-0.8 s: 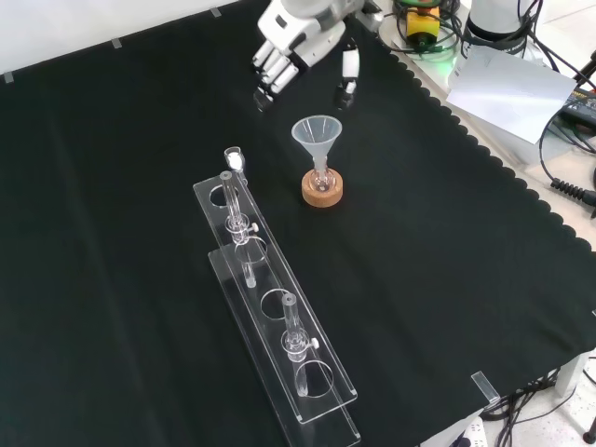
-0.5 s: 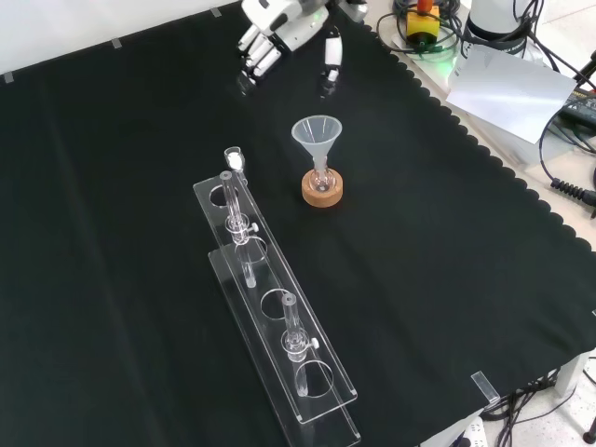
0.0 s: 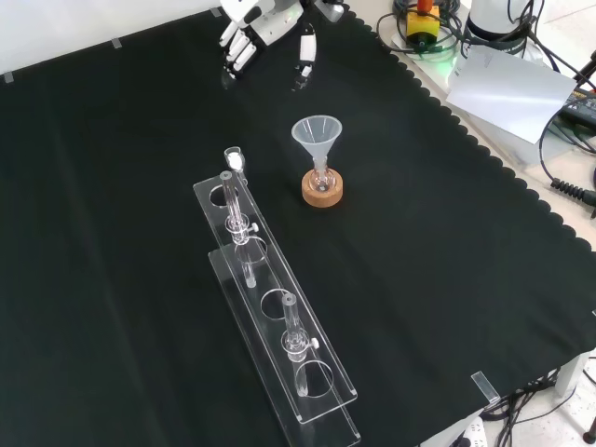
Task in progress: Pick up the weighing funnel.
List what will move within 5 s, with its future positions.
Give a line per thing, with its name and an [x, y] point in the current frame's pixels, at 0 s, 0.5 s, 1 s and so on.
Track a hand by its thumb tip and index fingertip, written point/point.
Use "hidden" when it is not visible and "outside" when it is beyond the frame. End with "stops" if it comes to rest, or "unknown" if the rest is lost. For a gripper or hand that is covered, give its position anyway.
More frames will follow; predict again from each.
white five-fingered robot hand: [297, 88]/[226, 85] [284, 101]/[217, 101] [269, 118]/[208, 120] [265, 135]/[206, 137] [265, 146]/[207, 150] [264, 149]/[207, 153] [263, 152]/[207, 157] [260, 157]/[208, 163] [259, 158]/[206, 164] [255, 158]/[204, 164] [254, 159]/[206, 165]

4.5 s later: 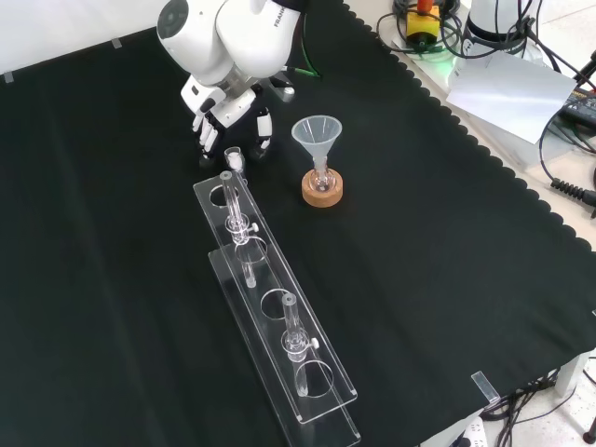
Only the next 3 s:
glass weighing funnel with white powder: [236, 163] [236, 163] [236, 163] [236, 163] [236, 160] [232, 146] [228, 134]
white five-fingered robot hand: [255, 158]/[204, 164] [254, 159]/[206, 165] [252, 160]/[209, 166] [250, 160]/[211, 168] [250, 158]/[218, 163] [248, 144]/[214, 148] [246, 131]/[210, 134]

